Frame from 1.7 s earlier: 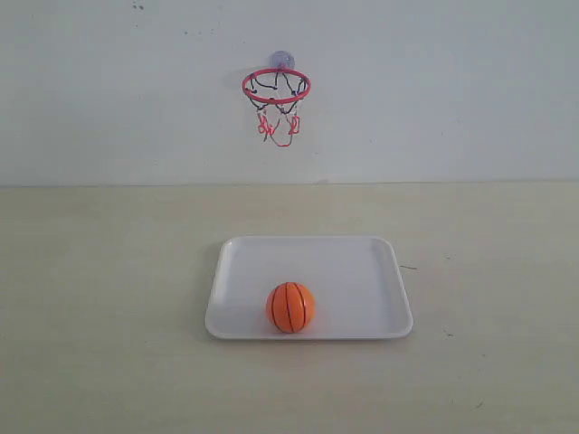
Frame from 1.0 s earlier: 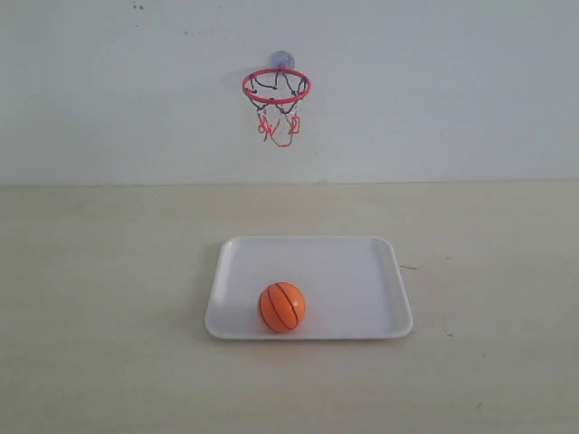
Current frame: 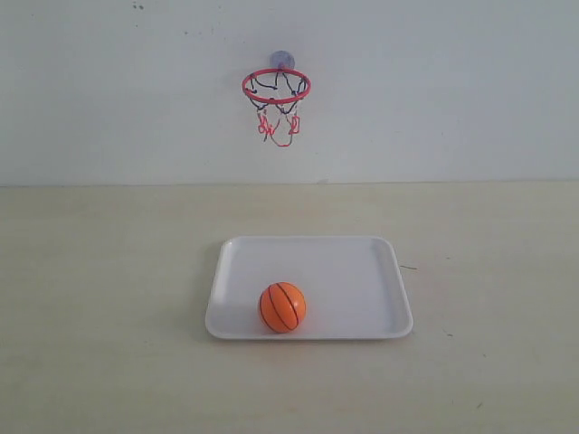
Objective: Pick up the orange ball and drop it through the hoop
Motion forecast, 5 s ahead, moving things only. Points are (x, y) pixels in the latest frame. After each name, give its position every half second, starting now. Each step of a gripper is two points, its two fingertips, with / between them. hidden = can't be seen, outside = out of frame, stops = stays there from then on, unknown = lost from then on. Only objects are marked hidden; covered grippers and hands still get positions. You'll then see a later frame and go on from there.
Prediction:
robot's right gripper: outside outside outside outside (534, 165)/(535, 165) (329, 223)/(329, 223) (280, 240)/(280, 240) (261, 267)/(294, 254) (260, 307)/(321, 290) (242, 314)/(303, 296) (261, 310)/(299, 300)

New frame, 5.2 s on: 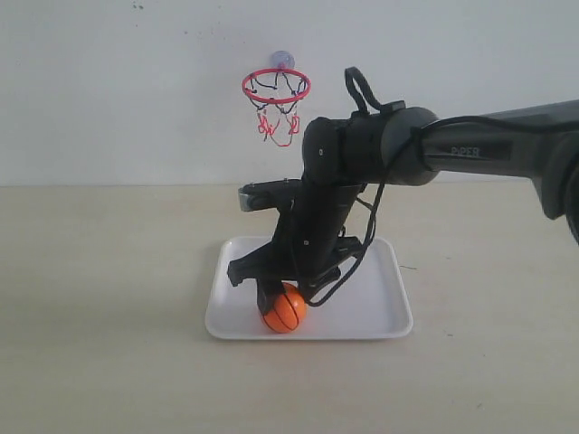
small orange basketball: (283, 307) (340, 236) (397, 165) (399, 117) (364, 84) (329, 51) (308, 25) (286, 52) (285, 57) (248, 153) (175, 171)
robot's right gripper: (261, 310)/(299, 299) (270, 253)/(304, 233) (361, 154)/(399, 139) (373, 82)/(408, 79) (313, 52)/(341, 56) (312, 41)/(341, 33) (301, 37)/(327, 36) (281, 55)/(304, 59) (272, 54)/(298, 56) (278, 49)/(303, 56) (385, 37)/(385, 37)

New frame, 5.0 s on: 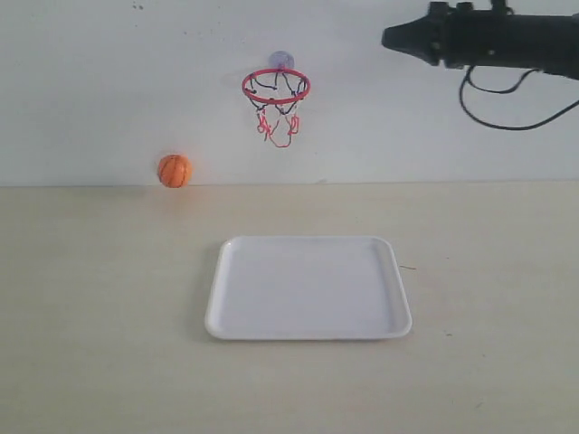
small orange basketball: (175, 171) (100, 197) (28, 212) hidden hidden hidden hidden hidden hidden hidden hidden
robot's right gripper: (385, 37)/(385, 37) outside (468, 66)/(468, 66) (469, 191)/(469, 191) (493, 120)/(493, 120) outside outside outside outside outside outside

